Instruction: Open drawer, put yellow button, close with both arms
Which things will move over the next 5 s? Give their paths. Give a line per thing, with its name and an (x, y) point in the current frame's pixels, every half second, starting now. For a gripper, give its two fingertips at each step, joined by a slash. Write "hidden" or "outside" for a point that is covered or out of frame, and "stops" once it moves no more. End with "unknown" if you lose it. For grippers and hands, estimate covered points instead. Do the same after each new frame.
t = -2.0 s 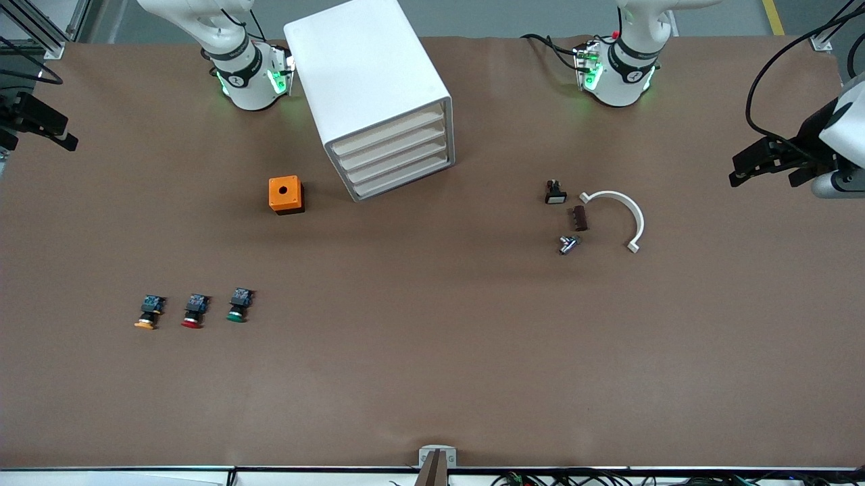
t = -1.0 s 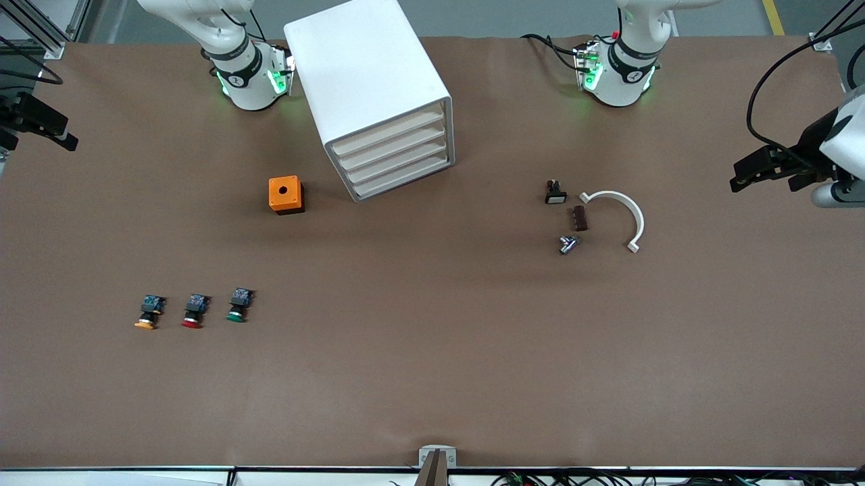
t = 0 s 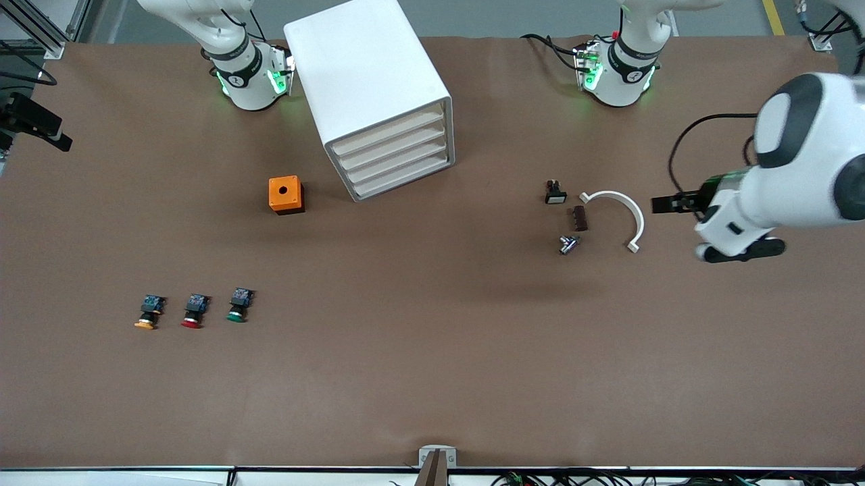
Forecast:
robot's left gripper: (657, 205)/(703, 199) (566, 203)/(607, 188) (508, 203)/(536, 172) (473, 198)/(480, 163) (452, 190)/(452, 162) (439, 172)/(438, 156) (427, 160)/(426, 143) (415, 143)/(414, 126) (405, 128)/(404, 114) (400, 124)/(399, 117) (399, 122)/(399, 118)
robot's right gripper: (11, 145)/(68, 146) (9, 144)/(66, 146) (9, 144)/(66, 146) (9, 144)/(66, 146) (3, 144)/(61, 146) (20, 162)/(76, 165) (39, 190)/(92, 192) (38, 204)/(87, 209) (54, 228)/(101, 233) (61, 256)/(103, 261) (96, 284)/(134, 289)

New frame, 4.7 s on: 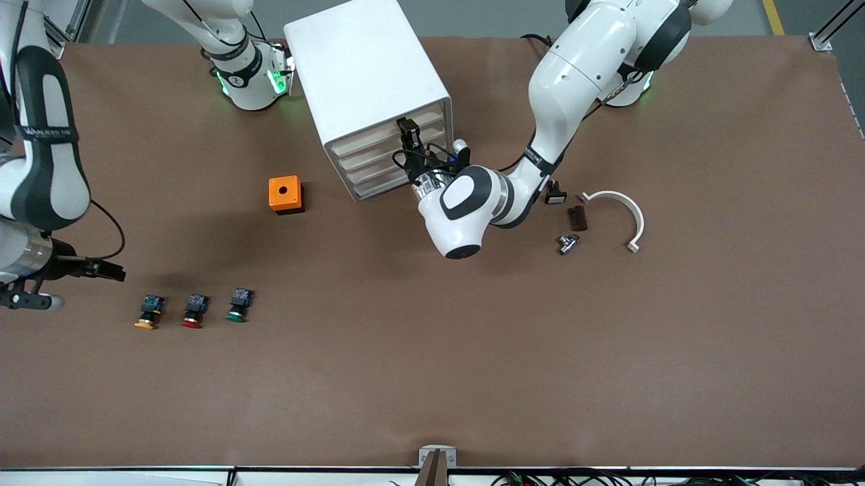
yellow push button: (150, 312) (150, 312) (150, 312) (150, 312) (146, 312) (138, 313) (134, 301) (164, 264) (246, 218) (329, 183) (382, 160)
white cabinet drawer: (368, 80) (375, 95) (384, 116) (394, 135) stops
robot's left gripper: (399, 122)/(399, 117) (401, 126)/(400, 121) (416, 153)/(416, 149) (429, 173)/(428, 169) (434, 183)/(434, 173) (436, 204)/(448, 173) (446, 224)/(472, 191) (467, 243)/(499, 216) (454, 251)/(491, 231) (447, 249)/(481, 224) (443, 247)/(478, 224)
robot's right gripper: (79, 273)/(119, 277) (107, 294)/(144, 299) (124, 303)/(159, 306) (135, 303)/(168, 306) (145, 303)/(167, 305) (148, 305)/(163, 306) (126, 295)/(142, 297) (164, 253)/(179, 259) (258, 197)/(273, 208) (353, 166)/(366, 178) (389, 149)/(402, 161)

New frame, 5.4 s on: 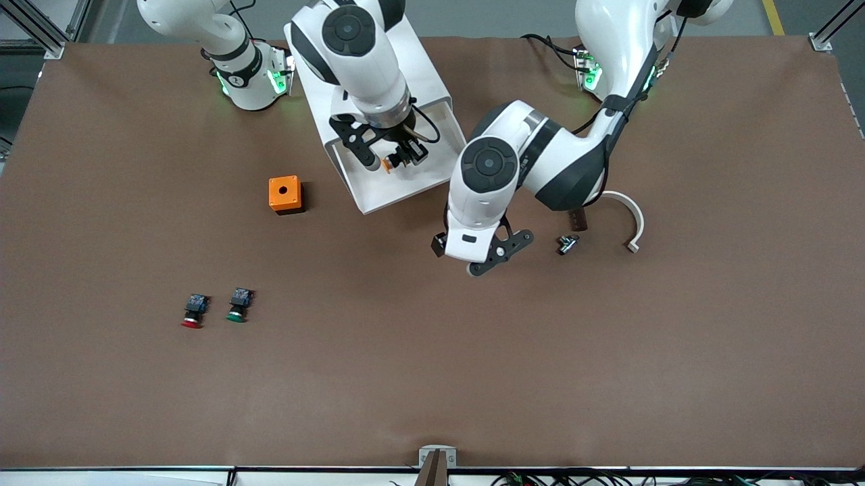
white cabinet drawer: (396, 140) (396, 140) (396, 140) (396, 140) (396, 140) (396, 140) (395, 138) (390, 127) (383, 113) (376, 98) (374, 93)
robot's left gripper: (447, 249)/(483, 227) (443, 245)/(480, 225) (442, 244)/(481, 226) (443, 248)/(481, 229) (440, 246)/(478, 228) (420, 228)/(458, 213) (403, 210)/(440, 196) (391, 197)/(429, 184) (378, 180)/(415, 167) (372, 169)/(408, 156) (371, 166)/(406, 152)
robot's right gripper: (406, 147)/(418, 160) (416, 149)/(427, 161) (408, 140)/(434, 167) (320, 164)/(355, 188) (178, 186)/(222, 198) (86, 189)/(136, 192) (83, 195)/(134, 198) (72, 195)/(124, 198) (68, 195)/(120, 198) (60, 194)/(113, 197) (26, 163)/(81, 168)

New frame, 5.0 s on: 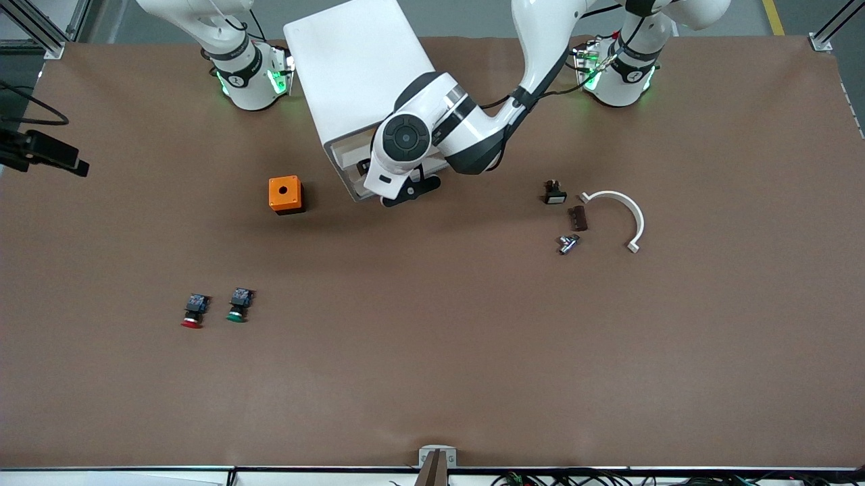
robot's left gripper: (371, 166)/(406, 152) (368, 159)/(403, 146) (365, 153)/(400, 141) (368, 161)/(403, 148) (386, 192)/(421, 174) (419, 220)/(454, 197) (456, 242)/(489, 216) (559, 197)/(603, 182) (637, 168)/(687, 161) (691, 157)/(740, 156) (706, 180)/(758, 179)
robot's right gripper: (29, 166)/(84, 170) (25, 166)/(81, 165) (37, 154)/(92, 155) (40, 151)/(95, 152) (35, 137)/(89, 139) (31, 137)/(85, 139) (27, 136)/(82, 139) stops

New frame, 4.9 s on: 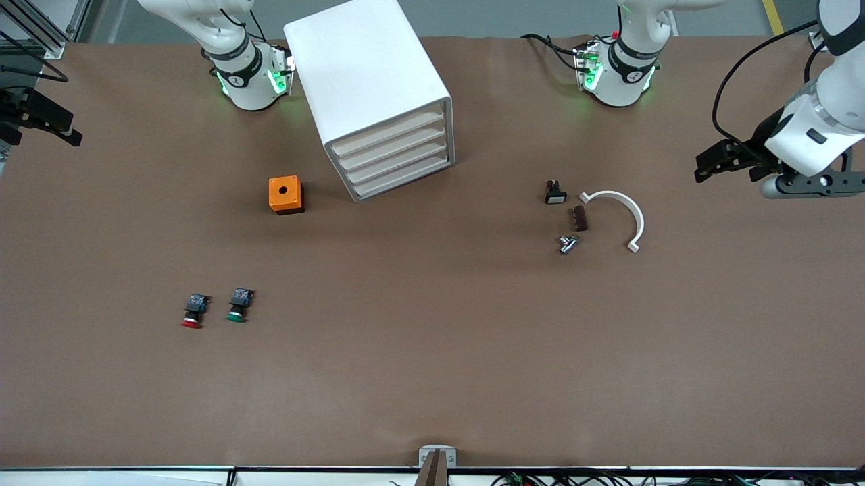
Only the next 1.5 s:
robot's left gripper: (698, 178)/(749, 177) (730, 183)/(784, 182) stops

